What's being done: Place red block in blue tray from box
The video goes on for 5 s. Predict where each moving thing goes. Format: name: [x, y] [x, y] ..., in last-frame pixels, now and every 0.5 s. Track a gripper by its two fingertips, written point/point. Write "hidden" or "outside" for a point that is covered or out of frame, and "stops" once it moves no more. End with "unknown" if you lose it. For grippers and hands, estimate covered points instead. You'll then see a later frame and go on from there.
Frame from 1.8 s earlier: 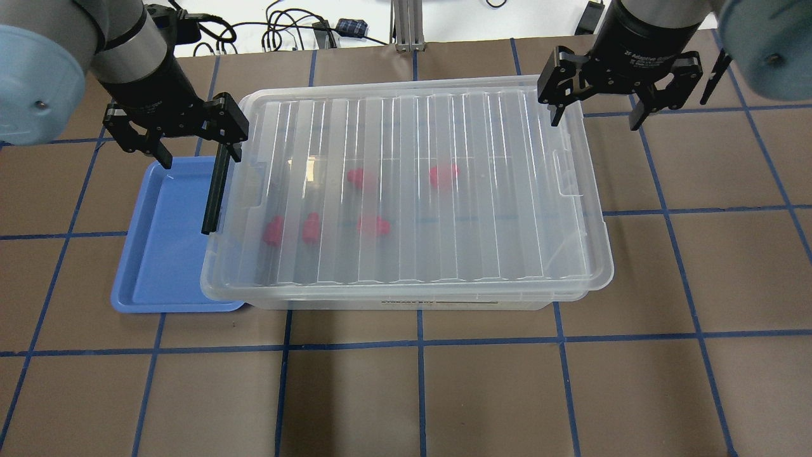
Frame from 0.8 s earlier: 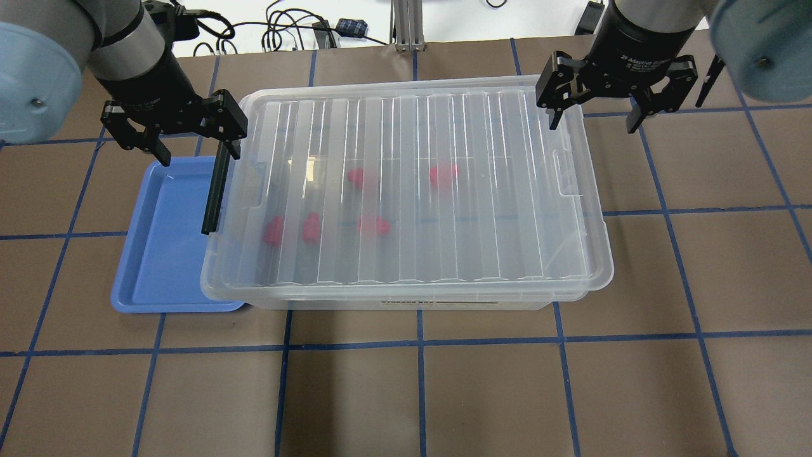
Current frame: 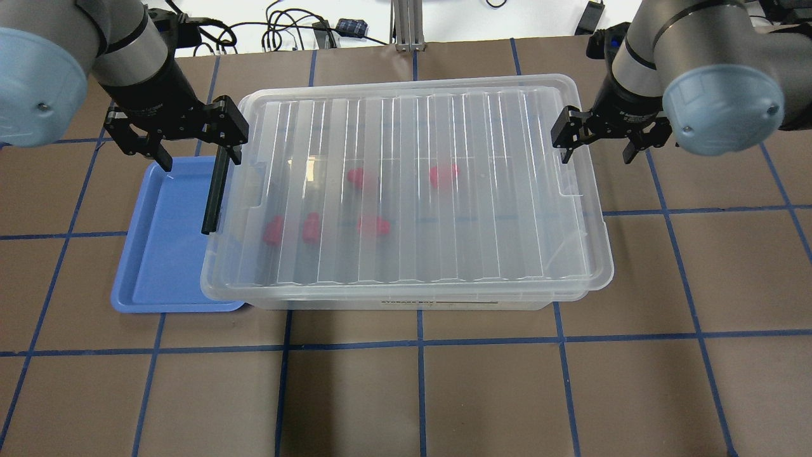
clear plastic box lid: [409, 189] [409, 189] [423, 188] [442, 188] [474, 187] [501, 187] [529, 187] [549, 187] [560, 187] [571, 188] [574, 188]
robot's left gripper: [174, 166]/[236, 160] [172, 164]/[236, 158] [176, 162]/[238, 156] [174, 149]/[236, 143] [168, 149]/[232, 142] [164, 155]/[230, 149] [166, 155]/[231, 148] [190, 157]/[251, 151] [225, 175]/[282, 172] [256, 201]/[308, 199] [272, 222]/[321, 220]
robot's right gripper: [566, 164]/[622, 164] [567, 169]/[621, 169] [584, 171]/[639, 171] [606, 170]/[661, 169] [639, 170]/[694, 167] [671, 172]/[726, 168] [698, 173]/[755, 169] [719, 176]/[776, 171] [737, 180]/[794, 174] [741, 180]/[799, 174] [758, 162]/outside

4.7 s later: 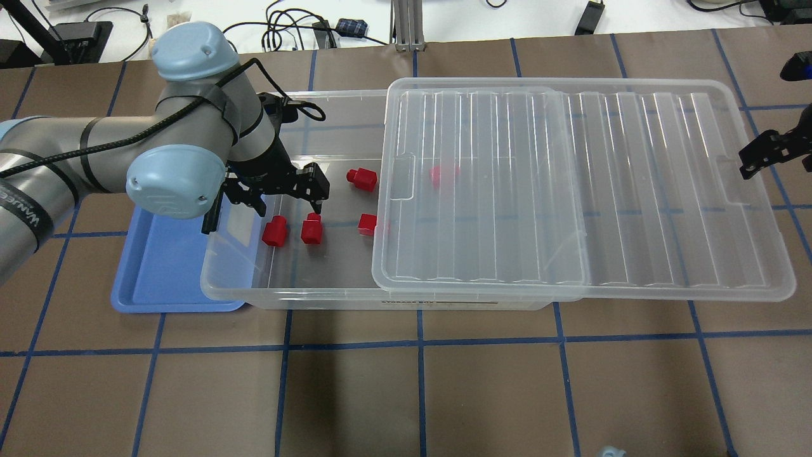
red block: [312, 228] [312, 228] [312, 228] [312, 228] [312, 228] [312, 228] [308, 223] [296, 185] [273, 147] [235, 127] [205, 151]
robot's left gripper: [265, 211]/[316, 208] [276, 230]/[323, 228] [282, 234]/[327, 232] [288, 236]/[329, 235] [292, 240]/[331, 238] [297, 243]/[332, 241] [309, 240]/[321, 239] [300, 203]/[312, 201] [276, 160]/[290, 157] [200, 137]/[216, 135] [119, 171]/[133, 171]
robot's right gripper: [746, 175]/[804, 169] [775, 148]/outside [794, 128]/outside [695, 106]/[773, 106] [593, 107]/[668, 116] [580, 107]/[653, 115] stops

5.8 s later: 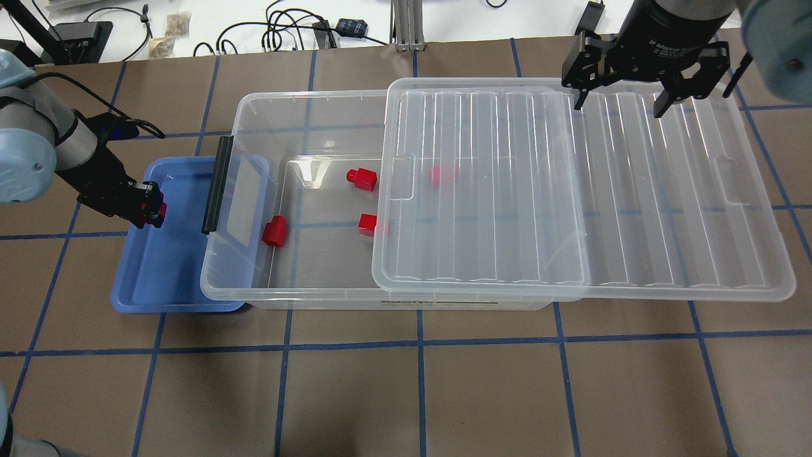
red block: [156, 208] [176, 225] [181, 231] stops
robot's left gripper: [155, 230]/[167, 229] [166, 238]/[178, 237] [153, 233]/[187, 231] [106, 191]/[153, 187] [87, 143]/[147, 137] [135, 147]/[197, 147] [169, 161]/[231, 163] [180, 170]/[243, 173] stops
robot's right gripper: [579, 106]/[651, 115] [579, 107]/[651, 115] [579, 107]/[651, 115] [579, 108]/[651, 116] [579, 107]/[651, 115] [579, 108]/[651, 116] [579, 108]/[651, 116] [579, 108]/[651, 116] [616, 105]/[688, 108] [769, 127]/outside outside

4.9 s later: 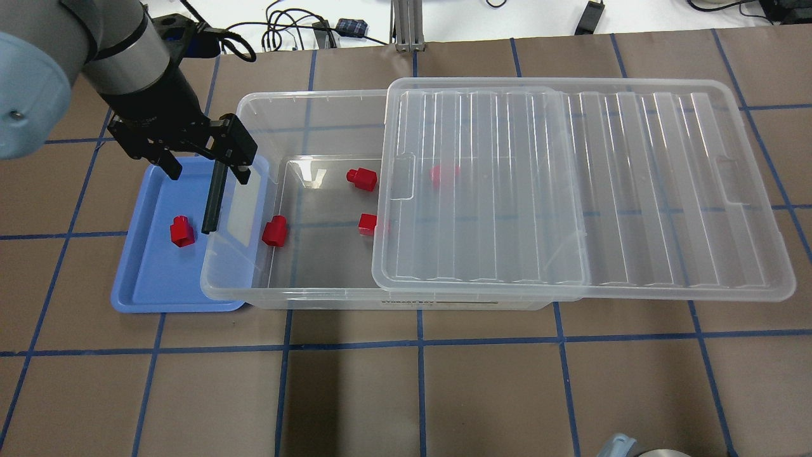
clear plastic box lid: [574, 188] [569, 188] [565, 188] [561, 188] [539, 187] [516, 186] [493, 185] [460, 187] [426, 188] [405, 189] [405, 189]
robot's right gripper: outside [803, 179]/outside [775, 185]/outside [750, 182]/[804, 184] [732, 179]/[786, 180] [714, 176]/[767, 175] [678, 171]/[731, 170] [637, 166]/[691, 167] [601, 167]/[655, 169] [591, 162]/[646, 164] [611, 136]/[672, 136]

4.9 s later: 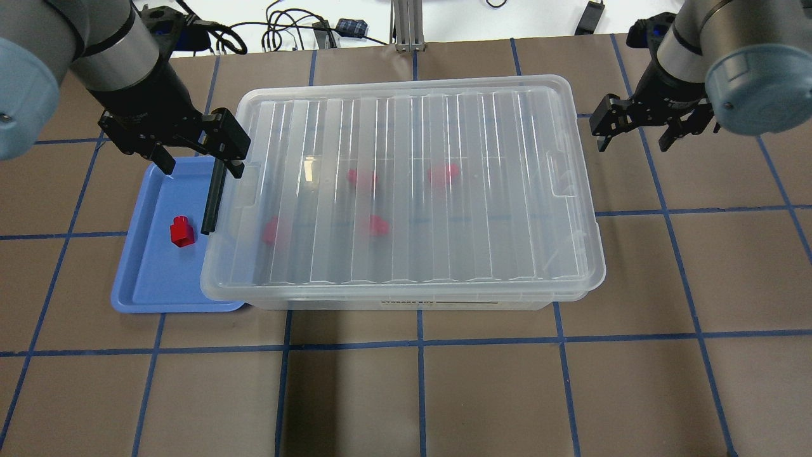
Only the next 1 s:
robot's left gripper: [175, 170]/[238, 173] [171, 159]/[234, 162] [162, 161]/[226, 161]
robot's right gripper: [605, 144]/[662, 145] [626, 124]/[695, 127] [584, 134]/[656, 142]

